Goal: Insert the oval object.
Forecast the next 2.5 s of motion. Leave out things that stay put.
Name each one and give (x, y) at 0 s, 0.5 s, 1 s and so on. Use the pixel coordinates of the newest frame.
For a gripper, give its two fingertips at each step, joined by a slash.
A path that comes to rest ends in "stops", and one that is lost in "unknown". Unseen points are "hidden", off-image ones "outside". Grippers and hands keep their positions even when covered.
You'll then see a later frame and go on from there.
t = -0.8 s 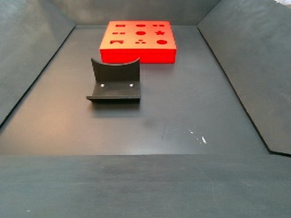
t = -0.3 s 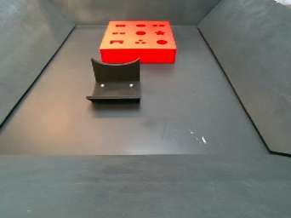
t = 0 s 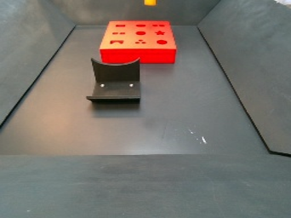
yellow oval peg: (150, 1) (142, 4) (138, 8) (140, 12) (142, 14) (141, 20)
robot gripper: outside outside outside (134, 2)/(147, 2) (136, 6)/(149, 6) (135, 15)/(148, 14)

